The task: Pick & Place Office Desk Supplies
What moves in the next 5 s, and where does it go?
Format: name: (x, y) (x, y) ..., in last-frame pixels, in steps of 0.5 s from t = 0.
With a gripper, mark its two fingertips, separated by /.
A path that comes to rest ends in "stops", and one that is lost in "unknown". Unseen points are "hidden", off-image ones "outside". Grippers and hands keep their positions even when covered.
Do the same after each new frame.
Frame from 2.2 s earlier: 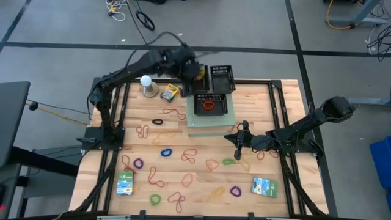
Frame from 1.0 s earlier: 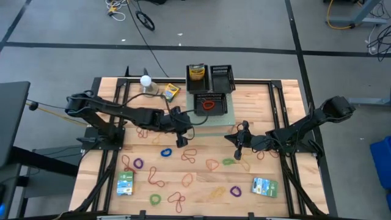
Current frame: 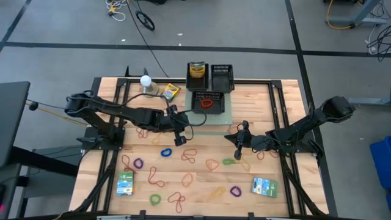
yellow rubber band: (244, 161) (244, 161) (244, 161) (244, 161) (244, 161) (244, 161) (244, 161) hidden hidden (243, 161) (234, 131)
robot's left gripper: (188, 123)/(188, 123) (185, 121)/(185, 121) (183, 140)/(183, 140) (173, 136)/(173, 137) (173, 136)/(173, 136) stops
robot's right gripper: (224, 137)/(224, 137) (224, 137)/(224, 137) (224, 137)/(224, 137) (223, 138)/(223, 137) (223, 153)/(223, 153) (225, 160)/(225, 159) (248, 157)/(251, 152) (248, 160)/(247, 153) (244, 157)/(242, 152) (239, 156)/(239, 155) (222, 148)/(222, 148)

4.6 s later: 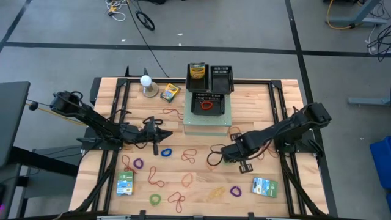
yellow rubber band: (243, 161) (232, 124) (220, 86) hidden (215, 78) (217, 79) (219, 81) hidden hidden hidden (223, 78)
robot's right gripper: (237, 156)/(237, 156) (219, 140)/(219, 139) (223, 74)/(223, 74) (222, 64)/(222, 64) (222, 71)/(222, 71) (228, 69)/(231, 66) (224, 70)/(224, 70) (225, 71)/(225, 71) (222, 75)/(222, 75) (216, 78)/(216, 78) (216, 99)/(216, 99)

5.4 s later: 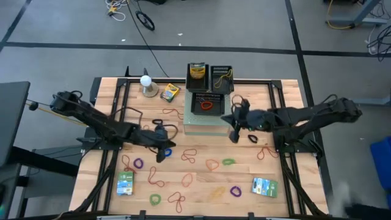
yellow rubber band: (164, 136) (164, 136) (164, 136) (164, 136) (164, 136) (167, 142) (178, 149) (190, 151) (191, 151) (193, 148) (196, 137)
robot's left gripper: (176, 145)/(176, 146) (158, 143)/(160, 146) (158, 135)/(160, 138) (158, 129)/(161, 134) (159, 133)/(159, 133) (161, 138)/(161, 138) (180, 149)/(180, 149) (190, 150)/(190, 150) (191, 149)/(191, 149) (190, 146)/(190, 148) (179, 144)/(180, 148)
robot's right gripper: (221, 118)/(221, 118) (220, 136)/(220, 136) (221, 139)/(221, 139) (221, 139)/(221, 139) (221, 139)/(221, 139) (221, 139)/(221, 139) (218, 143)/(218, 141) (205, 151)/(206, 145) (193, 154)/(193, 148) (191, 149)/(191, 149) (191, 149)/(191, 149)

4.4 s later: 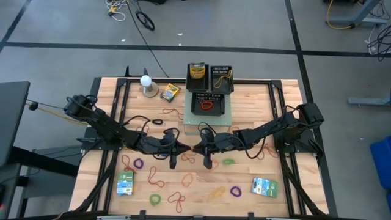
yellow rubber band: (192, 150) (195, 140) (199, 129) (211, 86) (218, 82) (221, 83) stops
robot's left gripper: (190, 147)/(191, 148) (182, 145)/(182, 149) (171, 138)/(171, 140) (170, 137)/(171, 139) (171, 136)/(171, 138) (170, 133)/(171, 136) (170, 131)/(170, 133) (171, 131)/(171, 133) (172, 136)/(172, 136) stops
robot's right gripper: (191, 150)/(191, 149) (191, 150)/(191, 150) (198, 125)/(198, 125) (214, 70)/(214, 70) (221, 68)/(221, 68) (219, 71)/(225, 67) (216, 86)/(217, 84) (220, 136)/(220, 136) (224, 158)/(224, 153) (229, 168)/(229, 161) (228, 165)/(228, 162)

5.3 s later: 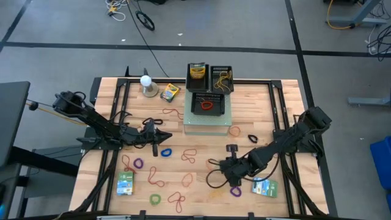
robot's left gripper: (172, 135)/(172, 135) (172, 134)/(172, 135) (172, 135)/(172, 135) (172, 135)/(172, 135) (172, 135)/(172, 135) (174, 135)/(174, 135) (179, 145)/(179, 145) (170, 155)/(171, 158) (169, 158)/(170, 163) (168, 159)/(169, 160) (171, 157)/(171, 157)
robot's right gripper: (222, 165)/(222, 164) (208, 123)/(208, 122) (206, 101)/(206, 100) (208, 106)/(209, 101) (214, 113)/(215, 110) (215, 142)/(215, 141) stops

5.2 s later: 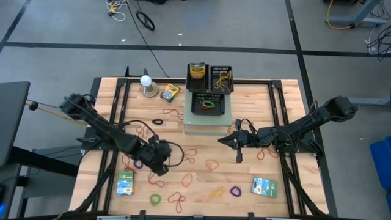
blue hair tie: hidden hidden hidden hidden hidden hidden (194, 114) (198, 110) (203, 105) (203, 107) (202, 108)
robot's left gripper: (170, 155)/(171, 156) (167, 152)/(168, 156) (166, 152)/(168, 156) (166, 157)/(167, 159) (170, 160)/(170, 160) (180, 141)/(180, 142) (193, 117)/(193, 117) (199, 108)/(199, 108) (204, 103)/(204, 103) (204, 101)/(205, 104) (191, 111)/(191, 114)

